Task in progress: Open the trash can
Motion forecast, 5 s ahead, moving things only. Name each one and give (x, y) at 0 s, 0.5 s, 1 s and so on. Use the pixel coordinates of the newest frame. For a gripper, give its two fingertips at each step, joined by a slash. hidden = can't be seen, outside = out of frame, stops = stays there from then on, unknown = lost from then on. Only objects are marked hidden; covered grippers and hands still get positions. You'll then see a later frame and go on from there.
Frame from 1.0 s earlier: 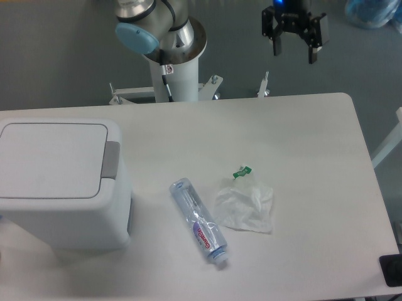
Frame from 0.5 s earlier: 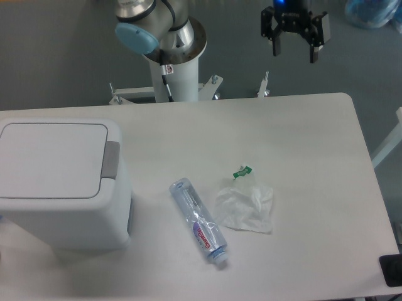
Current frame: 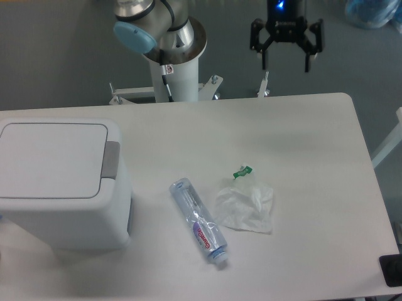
gripper: (309, 68)/(270, 66) (282, 98)/(238, 98) (232, 116)/(187, 113) (196, 166)/(146, 158) (182, 178)/(133, 168) (168, 173)/(120, 163) (162, 171)/(115, 160) stops

